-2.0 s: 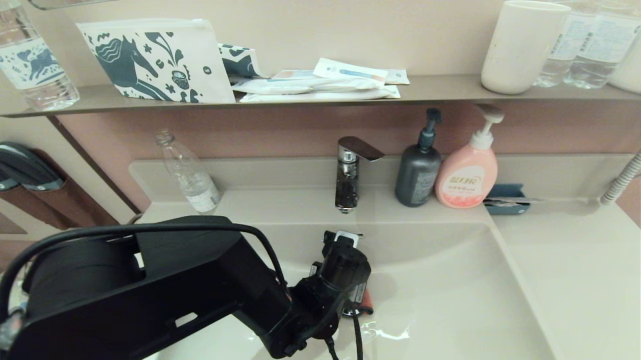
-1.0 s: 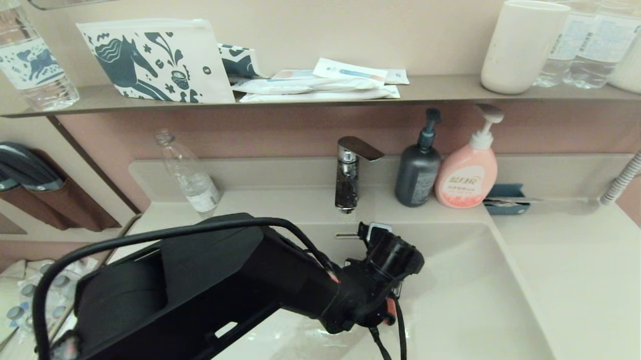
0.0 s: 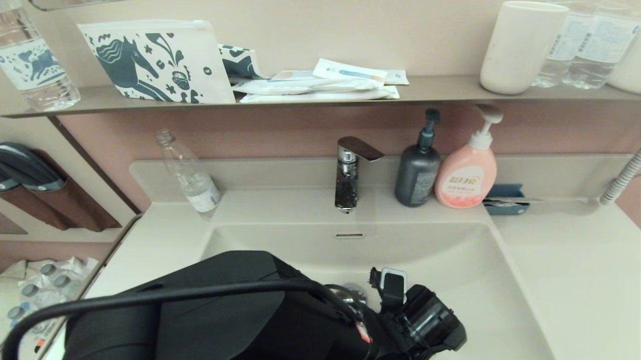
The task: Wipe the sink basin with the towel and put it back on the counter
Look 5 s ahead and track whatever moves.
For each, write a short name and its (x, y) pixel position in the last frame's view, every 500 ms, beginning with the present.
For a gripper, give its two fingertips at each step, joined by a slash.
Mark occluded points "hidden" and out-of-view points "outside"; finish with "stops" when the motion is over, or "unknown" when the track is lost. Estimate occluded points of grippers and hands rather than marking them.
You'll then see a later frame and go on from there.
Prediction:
red and black towel: hidden hidden (346, 357) (301, 320) (309, 303) (324, 295) hidden hidden hidden hidden hidden
robot's left gripper: (383, 326)/(384, 326) (348, 342)/(350, 342) (315, 331)/(316, 332) (291, 289)/(292, 290) (312, 265)/(313, 266) (337, 261)/(339, 262) (352, 258)/(354, 259) (371, 260)/(373, 261) (394, 300)/(396, 300) (384, 338)/(386, 338) (352, 359)/outside

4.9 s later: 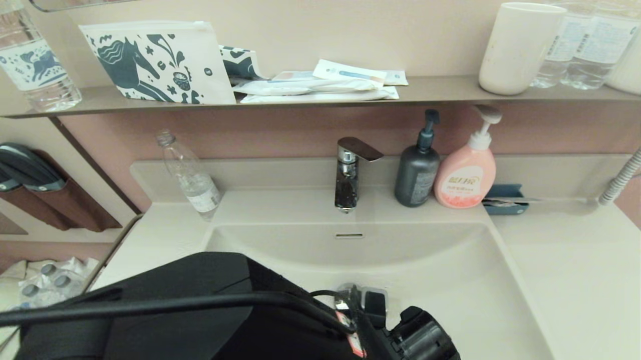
red and black towel: hidden hidden (311, 346) (316, 340) (319, 321) (317, 296) (315, 270) (307, 258) (296, 256) (275, 252) (254, 242)
robot's left gripper: (360, 356)/(362, 357) (335, 357)/(337, 358) (302, 328)/(303, 328) (322, 290)/(323, 291) (322, 287)/(324, 288) (301, 278)/(303, 279) (302, 243)/(304, 243) (298, 225)/(299, 225) (282, 234)/(283, 234) (246, 230)/(248, 230) (224, 215)/(226, 215)

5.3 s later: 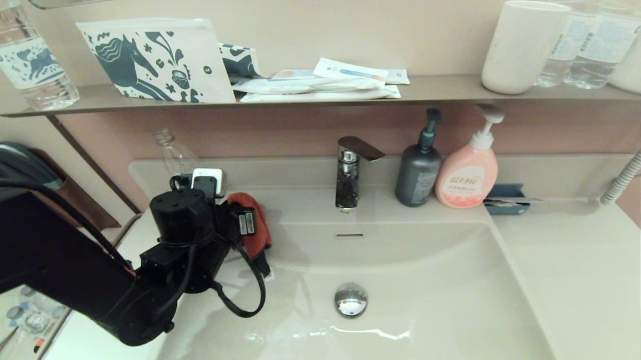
red and black towel: (250, 230) (266, 212) (266, 216) (278, 214) (300, 213) (316, 213) (330, 214) (342, 214) (312, 209) (277, 203) (261, 204)
robot's left gripper: (237, 200)/(238, 200) (258, 181)/(259, 182) (250, 190)/(251, 190) (258, 194)/(259, 194) (283, 196)/(284, 196) (301, 197)/(302, 198) (320, 192)/(321, 192) (316, 194)/(317, 194) (278, 201)/(279, 201) (239, 197)/(241, 197) (233, 192)/(235, 192)

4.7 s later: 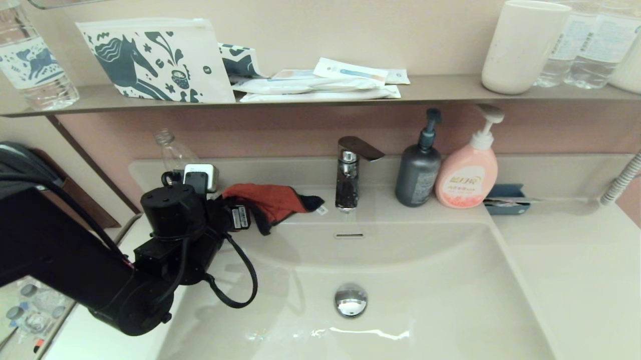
red and black towel: (268, 204) (255, 203) (198, 215) (151, 213) (151, 207) (155, 202) (167, 212) (174, 220) (178, 220) (183, 221) (185, 224)
robot's left gripper: (232, 194)/(234, 194) (223, 185)/(224, 185) (166, 188)/(168, 188) (110, 189)/(112, 189) (87, 191)/(89, 191) (125, 179)/(127, 179) (139, 200)/(141, 200) (155, 207)/(156, 207) (169, 210)/(170, 210) (175, 212)/(176, 212) (191, 210)/(192, 210)

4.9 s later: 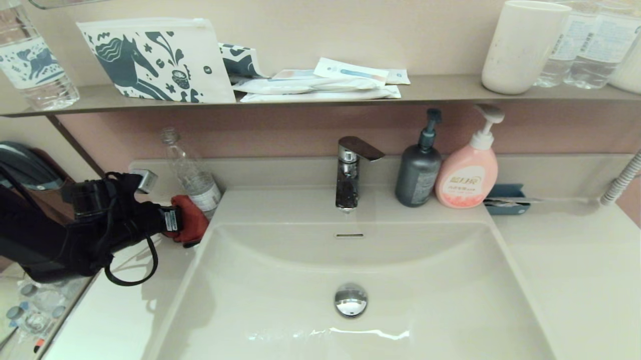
red and black towel: (186, 221) (181, 232) (176, 244) (164, 265) (152, 285) (146, 292) (153, 280) (165, 259) (177, 238) (183, 229) (184, 228)
robot's left gripper: (189, 207)/(190, 207) (189, 221)/(190, 221) (176, 238)/(177, 238) (161, 265)/(162, 265) (141, 288)/(142, 288) (131, 298)/(132, 298) (145, 277)/(146, 278) (165, 245)/(166, 245) (181, 219)/(182, 219) (188, 203)/(189, 203) (190, 209)/(191, 209)

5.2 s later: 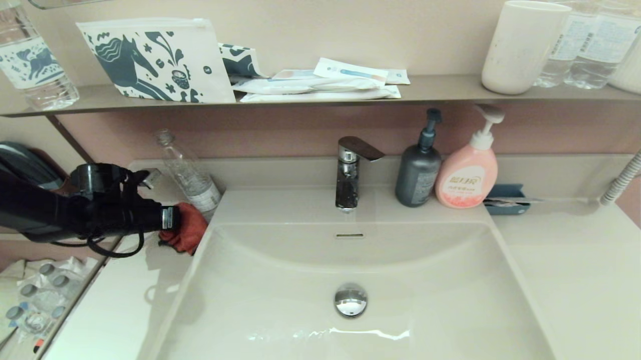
red and black towel: (184, 228) (176, 243) (165, 263) (152, 278) (154, 283) (173, 273) (180, 256) (188, 240) (190, 224) (182, 215) (180, 218)
robot's left gripper: (188, 217)/(189, 217) (174, 239)/(175, 240) (161, 268)/(162, 268) (138, 292)/(139, 293) (148, 295)/(149, 295) (175, 280)/(176, 280) (187, 262)/(188, 262) (199, 240)/(200, 240) (199, 221)/(200, 221) (193, 213)/(194, 213) (182, 228)/(183, 228)

